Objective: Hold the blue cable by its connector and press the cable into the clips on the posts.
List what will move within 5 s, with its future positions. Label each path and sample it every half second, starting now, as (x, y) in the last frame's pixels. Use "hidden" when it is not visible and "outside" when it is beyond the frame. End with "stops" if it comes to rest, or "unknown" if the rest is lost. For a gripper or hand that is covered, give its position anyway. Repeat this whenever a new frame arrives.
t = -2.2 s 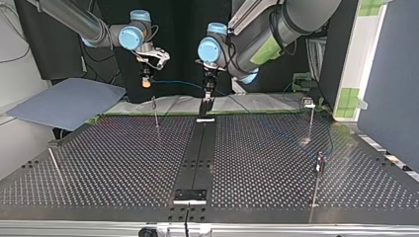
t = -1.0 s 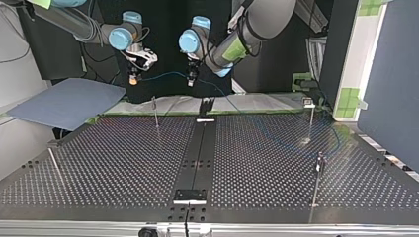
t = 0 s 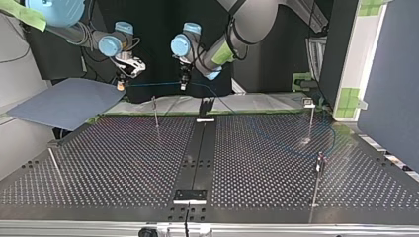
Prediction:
blue cable: (242, 120) (237, 122) (233, 123) (231, 123) (230, 124) (230, 122) (224, 128) (224, 129) (224, 130) (224, 129) (229, 124)
robot's left gripper: (184, 89) (186, 91) (181, 94) (181, 98) (178, 102) (182, 104) (183, 115) (184, 119) (184, 118) (183, 118) (180, 105)
robot's right gripper: (123, 86) (119, 91) (118, 91) (108, 96) (108, 99) (108, 101) (105, 106) (100, 111) (103, 110) (101, 116) (103, 115)

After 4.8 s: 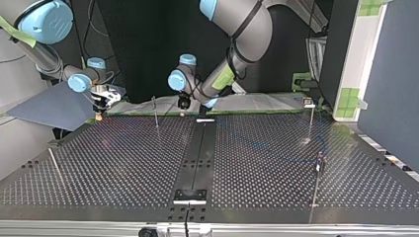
blue cable: (225, 128) (232, 122) (232, 122) (231, 123) (232, 123) (233, 123) stops
robot's left gripper: (184, 112) (167, 94) (160, 77) (155, 87) (158, 88) (156, 91) (156, 93) (157, 92) (159, 87) (152, 82) (144, 81)
robot's right gripper: (102, 115) (105, 115) (106, 115) (107, 115) (107, 115) (108, 115) stops

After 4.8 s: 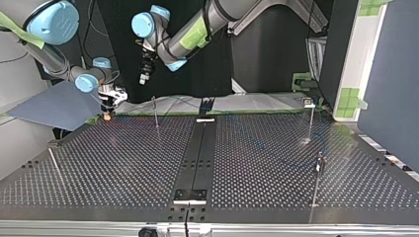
blue cable: (235, 122) (236, 122) (236, 122) (238, 122) (239, 122) (238, 122) (239, 122) (240, 122) (229, 125) (226, 126) (226, 126)
robot's left gripper: (145, 81) (147, 79) (151, 89) (174, 102) (185, 97) (194, 87) (203, 76) (213, 67) (219, 52) (223, 47) (223, 47)
robot's right gripper: (111, 115) (111, 115) (112, 115) (113, 115) (114, 115) (111, 114) (110, 114) (116, 121) (110, 127) (107, 131) (107, 131)

